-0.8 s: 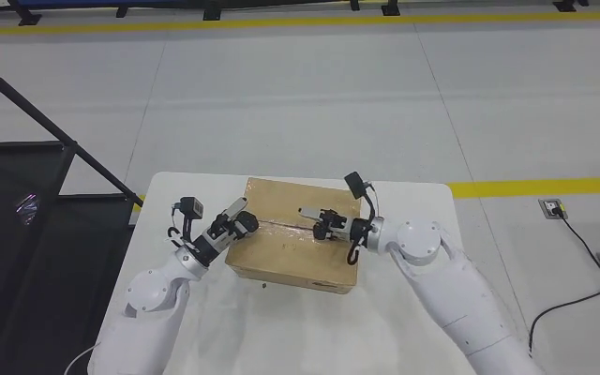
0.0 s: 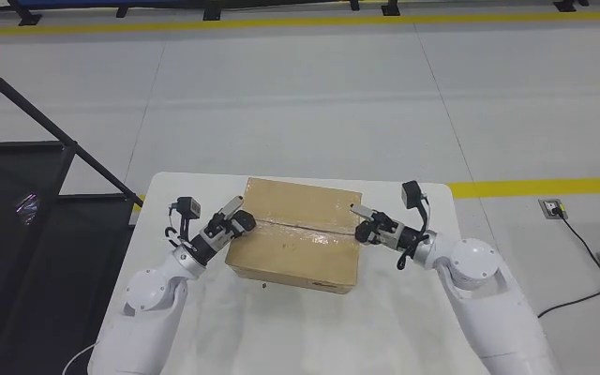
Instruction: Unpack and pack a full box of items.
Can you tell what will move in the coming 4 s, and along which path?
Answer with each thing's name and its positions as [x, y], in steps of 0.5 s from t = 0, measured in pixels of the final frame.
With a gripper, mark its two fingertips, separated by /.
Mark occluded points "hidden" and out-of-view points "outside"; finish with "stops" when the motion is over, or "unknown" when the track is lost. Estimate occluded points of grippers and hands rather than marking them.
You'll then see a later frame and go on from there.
taped cardboard box: [296, 235] [302, 235] [308, 235] [313, 234] stops
robot's left gripper: [250, 217]/[239, 197] [218, 219]/[197, 200] [240, 227]/[226, 205] [243, 230]/[225, 209] [214, 230]/[183, 212] [215, 227]/[183, 209] [217, 222]/[187, 203] [222, 215]/[193, 194] [223, 209]/[195, 188]
robot's right gripper: [353, 204]/[359, 231] [302, 208]/[315, 230] [257, 211]/[278, 231] [239, 211]/[261, 229] [225, 212]/[252, 230] [226, 205]/[250, 221] [255, 203]/[276, 222] [290, 198]/[309, 221] [334, 194]/[350, 222]

